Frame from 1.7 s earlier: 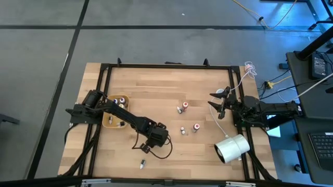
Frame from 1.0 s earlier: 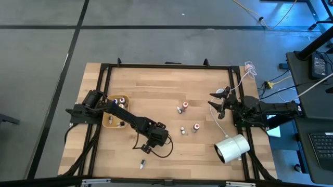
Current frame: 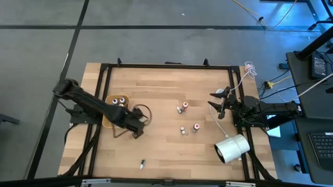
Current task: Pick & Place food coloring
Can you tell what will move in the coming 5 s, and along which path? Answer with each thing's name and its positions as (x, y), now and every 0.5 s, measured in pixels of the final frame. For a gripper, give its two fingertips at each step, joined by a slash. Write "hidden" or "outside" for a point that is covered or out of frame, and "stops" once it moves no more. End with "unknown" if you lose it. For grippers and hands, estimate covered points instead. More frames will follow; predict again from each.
robot's left gripper: (136, 122)/(137, 124) (121, 119)/(122, 120) (119, 120)/(122, 122) (129, 123)/(131, 126) (142, 143)/(143, 147) (145, 156)/(147, 159) (141, 162)/(144, 165) (141, 161)/(143, 164) (141, 160)/(143, 163) (137, 146)/(138, 148) (121, 119)/(123, 121)

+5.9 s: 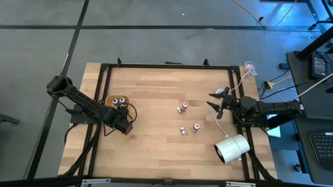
red food coloring bottle: (185, 106) (185, 106) (185, 106) (185, 106) (185, 106) (185, 106) (172, 102) (152, 97) (145, 106) stops
robot's left gripper: (121, 122)/(123, 123) (122, 119)/(125, 122) (142, 118)/(144, 124) (145, 132)/(145, 139) (145, 134)/(145, 141) (145, 134)/(145, 141) (145, 134)/(145, 141) (145, 134)/(144, 141) (144, 138)/(143, 144) stops
robot's right gripper: (206, 102)/(209, 95) (206, 103)/(208, 95) (206, 103)/(208, 95) (192, 106)/(193, 98) (185, 107)/(185, 100) (184, 108)/(184, 102) (174, 97)/(175, 93) (149, 98)/(149, 94) (145, 108)/(144, 104) stops

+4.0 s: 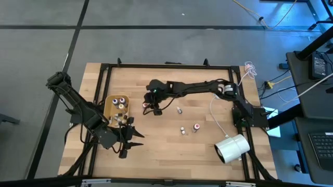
robot's left gripper: (144, 138)/(143, 144) (144, 138)/(143, 144) (144, 138)/(143, 144) (144, 138)/(143, 144) (144, 138)/(143, 145) (145, 137)/(144, 143) (156, 117)/(157, 123) (160, 105)/(161, 114) (154, 97)/(158, 106) (144, 97)/(150, 105) (143, 99)/(149, 105)
robot's right gripper: (145, 108)/(144, 104) (145, 109)/(144, 105) (145, 107)/(144, 103) (144, 108)/(142, 101) (158, 106)/(155, 99) (185, 106)/(185, 98) (197, 107)/(197, 99) stops

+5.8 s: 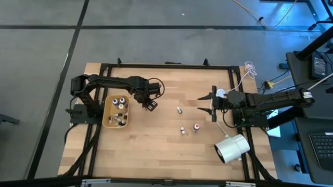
robot's left gripper: (143, 102)/(146, 104) (140, 101)/(143, 103) (121, 105)/(125, 106) (115, 109)/(119, 111) (110, 107)/(114, 108) (107, 102)/(111, 103) (110, 98)/(115, 99) (110, 97)/(115, 98) (113, 92)/(118, 93) (156, 105)/(157, 109) (163, 119)/(163, 124)
robot's right gripper: (197, 108)/(197, 100) (197, 108)/(197, 100) (197, 107)/(198, 99) (197, 107)/(198, 99) (197, 107)/(197, 99) (197, 107)/(197, 99) (197, 107)/(197, 99) (197, 107)/(197, 99) (197, 107)/(197, 99) (197, 113)/(197, 105) (197, 127)/(195, 119)

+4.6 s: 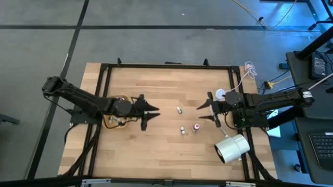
pink food coloring bottle: (196, 128) (196, 128) (191, 124) (187, 119) (161, 112) (149, 115) stops
robot's left gripper: (159, 109)/(160, 113) (163, 121)/(163, 125) (163, 120)/(163, 124) (160, 122)/(160, 127) (149, 140)/(147, 145) (143, 149)/(139, 154) (143, 149)/(140, 153) (143, 149)/(140, 153) (144, 148)/(141, 152) (151, 136)/(149, 141) (152, 115)/(152, 120)
robot's right gripper: (198, 118)/(196, 110) (197, 129)/(195, 121) (195, 129)/(194, 122) (187, 121)/(186, 117) (158, 112)/(157, 108) (147, 117)/(146, 113) (148, 118)/(146, 113) (147, 116)/(145, 111) (171, 120)/(168, 114) (192, 117)/(191, 111) (195, 113)/(194, 107)

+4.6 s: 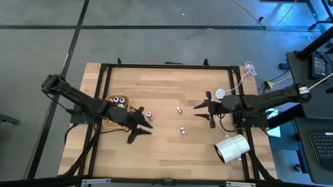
robot's left gripper: (153, 129)/(152, 134) (153, 113)/(154, 118) (158, 108)/(160, 113) (154, 105)/(157, 112) (150, 108)/(152, 116) (146, 110)/(148, 117) (149, 111)/(151, 115) (146, 111)/(147, 115) (123, 108)/(126, 111) (111, 111)/(115, 112) (113, 108)/(117, 109)

